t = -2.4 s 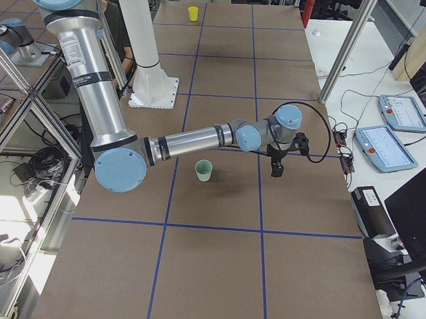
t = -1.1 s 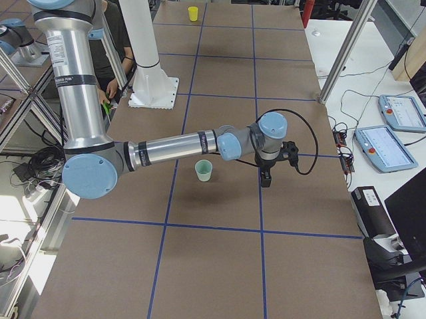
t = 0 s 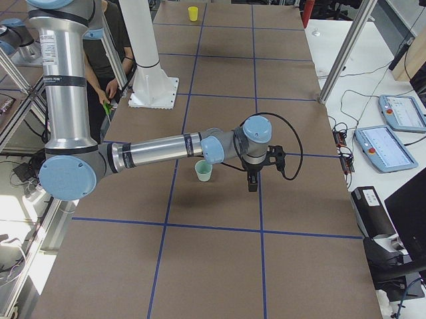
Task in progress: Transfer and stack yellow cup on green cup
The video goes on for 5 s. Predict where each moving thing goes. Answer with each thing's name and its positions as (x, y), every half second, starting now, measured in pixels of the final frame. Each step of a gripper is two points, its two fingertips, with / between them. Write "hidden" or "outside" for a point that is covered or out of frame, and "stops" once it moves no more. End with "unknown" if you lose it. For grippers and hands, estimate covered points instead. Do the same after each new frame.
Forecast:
robot's left gripper: outside/(248, 1) outside/(243, 2) outside/(233, 4) outside/(227, 3) (221, 7)/(227, 12) (217, 9)/(225, 15) (207, 6)/(217, 12) (199, 10)/(209, 13) (194, 12)/(204, 12) (190, 14)/(200, 13) (188, 14)/(198, 13)
robot's right gripper: (249, 168)/(251, 189) (248, 168)/(249, 188) (249, 170)/(251, 191) (247, 173)/(250, 193) (242, 173)/(244, 193) (239, 172)/(242, 192) (234, 169)/(238, 187) (233, 169)/(237, 187) stops

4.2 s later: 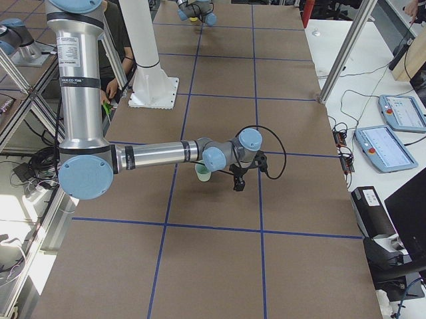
yellow cup: (193, 13) hidden hidden hidden hidden hidden hidden (251, 18) (265, 31) (278, 45) (265, 59)
robot's left gripper: (192, 13)/(202, 12) (189, 14)/(199, 13) (188, 14)/(198, 13) (189, 13)/(196, 12) (190, 6)/(197, 6) (198, 3)/(206, 4) (223, 8)/(230, 12) (254, 15)/(260, 20) (273, 27)/(276, 34) (278, 50)/(277, 57) (266, 70)/(260, 76)
robot's right gripper: (231, 171)/(235, 188) (231, 170)/(235, 188) (230, 169)/(234, 187) (230, 169)/(234, 186) (229, 167)/(234, 185) (231, 164)/(236, 182) (231, 162)/(237, 179) (234, 165)/(239, 182) (243, 155)/(248, 171) (260, 123)/(265, 140) (261, 102)/(265, 118)

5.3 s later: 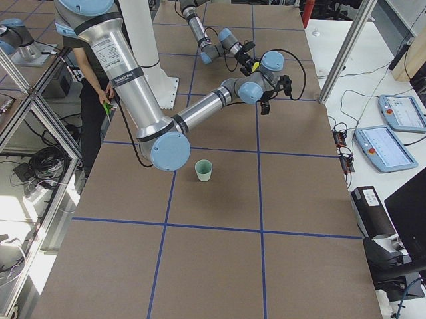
yellow cup: (257, 68) (249, 75) (242, 82) (235, 87) (231, 88) (230, 87) (229, 87) (228, 85) (228, 84) (233, 85) (242, 90)
robot's left gripper: (261, 74)/(254, 79) (255, 80)/(247, 84) (247, 84)/(238, 87) (240, 87)/(231, 91) (237, 88)/(228, 92) (237, 87)/(228, 91) (238, 87)/(229, 90) (237, 86)/(228, 90) (237, 83)/(225, 87) (236, 81)/(223, 84) (236, 80)/(223, 83)
robot's right gripper: (259, 94)/(261, 109) (256, 81)/(257, 97) (249, 77)/(250, 92) (241, 77)/(243, 92) (236, 78)/(237, 92) (234, 79)/(235, 93) (231, 80)/(233, 93) (230, 85)/(231, 89) (230, 85)/(230, 87) (233, 85)/(233, 86) (243, 92)/(243, 93)

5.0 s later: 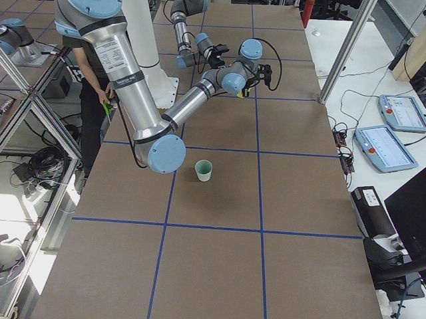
yellow cup: (242, 90) (234, 116) (225, 141) (217, 152) (213, 156) (209, 161) (206, 165) (205, 167) (204, 169) (204, 169) hidden
robot's left gripper: (236, 80)/(223, 83) (240, 77)/(229, 81) (251, 73)/(242, 79) (254, 72)/(245, 78) (254, 72)/(245, 79) (254, 72)/(244, 79) (253, 72)/(244, 79) (254, 72)/(244, 79) (265, 67)/(259, 76) (283, 51)/(280, 61) (283, 38)/(281, 49)
robot's right gripper: (244, 93)/(244, 94) (240, 121)/(240, 122) (220, 146)/(220, 147) (213, 155)/(213, 156) (206, 161)/(206, 162) (204, 165)/(203, 166) (202, 167)/(201, 168) (204, 163)/(201, 169) (215, 152)/(209, 168) (231, 153)/(225, 170) (243, 156)/(239, 174)

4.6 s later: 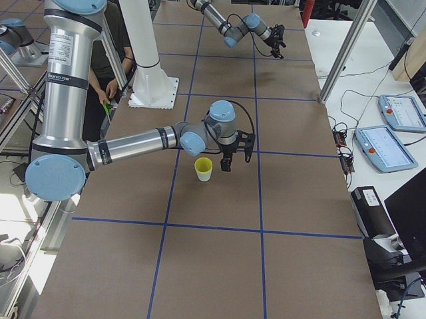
robot's left gripper: (285, 47)/(282, 58) (282, 35)/(281, 46) (278, 18)/(279, 24) (268, 4)/(267, 7) outside/(261, 5) outside/(252, 3) outside/(251, 3) outside/(250, 4) outside/(248, 3) outside/(245, 3) outside/(242, 2)
robot's right gripper: (234, 153)/(228, 170) (245, 160)/(242, 178) (249, 183)/(246, 203) (255, 190)/(252, 212) (258, 190)/(258, 213) (258, 191)/(258, 213) (256, 195)/(256, 218) (258, 192)/(257, 214) (254, 189)/(254, 212) (249, 187)/(249, 210) (251, 182)/(251, 204)

